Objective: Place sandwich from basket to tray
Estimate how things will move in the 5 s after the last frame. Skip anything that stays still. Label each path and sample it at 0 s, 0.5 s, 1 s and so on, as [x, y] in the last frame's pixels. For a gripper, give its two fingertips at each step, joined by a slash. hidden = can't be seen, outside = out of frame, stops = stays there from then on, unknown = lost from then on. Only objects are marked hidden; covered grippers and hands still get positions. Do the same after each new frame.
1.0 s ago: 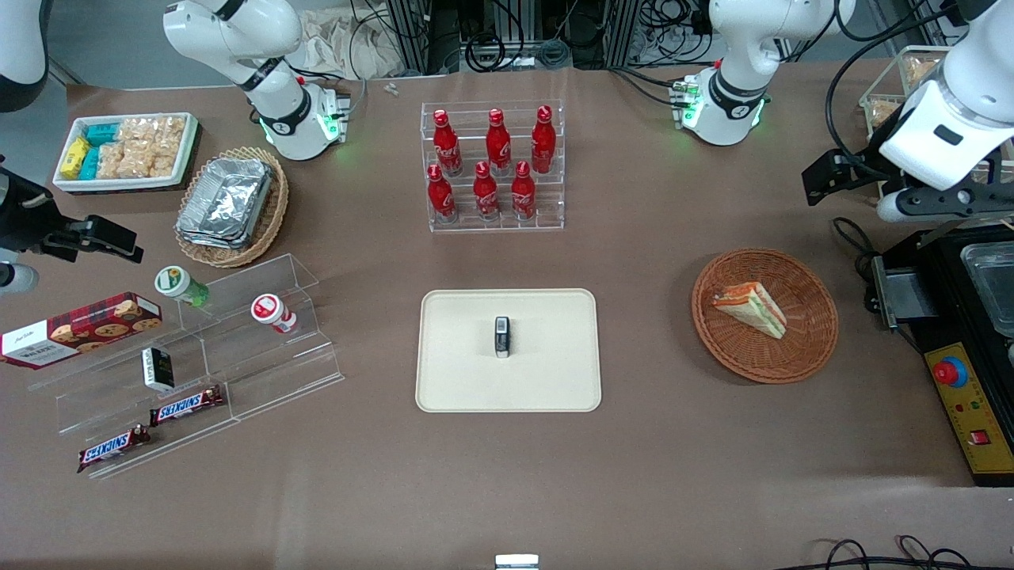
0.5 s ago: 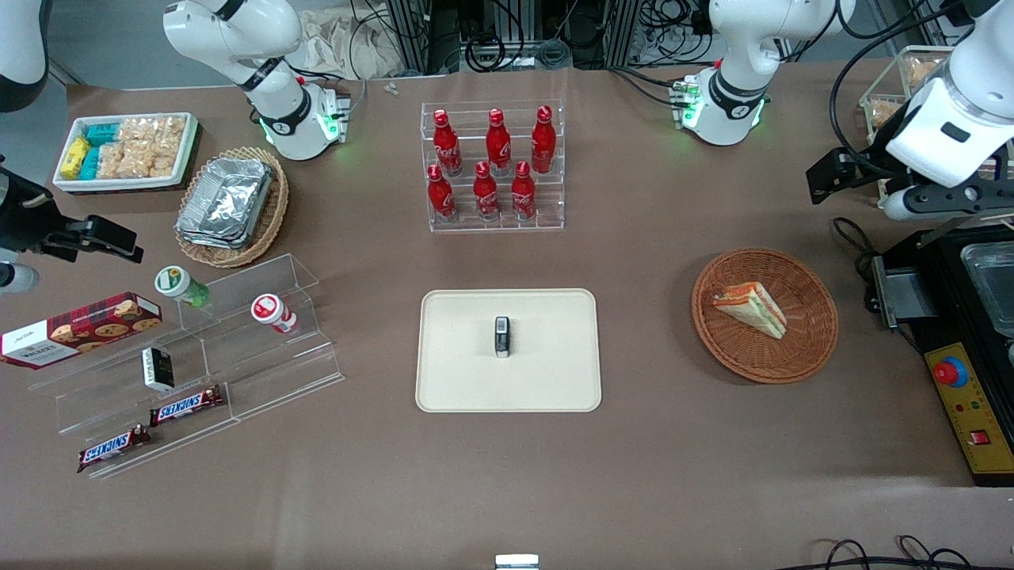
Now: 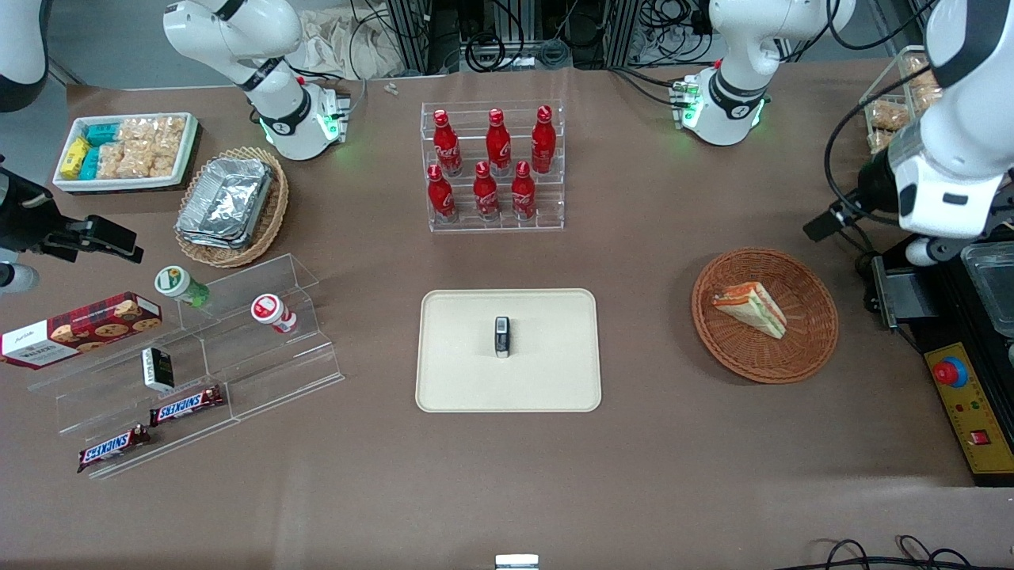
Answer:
wrapped triangular sandwich: [753, 309] [753, 309] [753, 309] [752, 310] [753, 309] [768, 278] [666, 294] [580, 323] [575, 335] stops
gripper: [812, 237]/[859, 204] [789, 290]/[818, 257] [754, 318]/[779, 288] [736, 327]/[758, 298] [744, 322]/[755, 309] [773, 268]/[782, 264] [648, 265]/[659, 266] [569, 305]/[578, 307] [568, 324]/[577, 326] [558, 330]/[592, 335] [590, 300]/[644, 298]

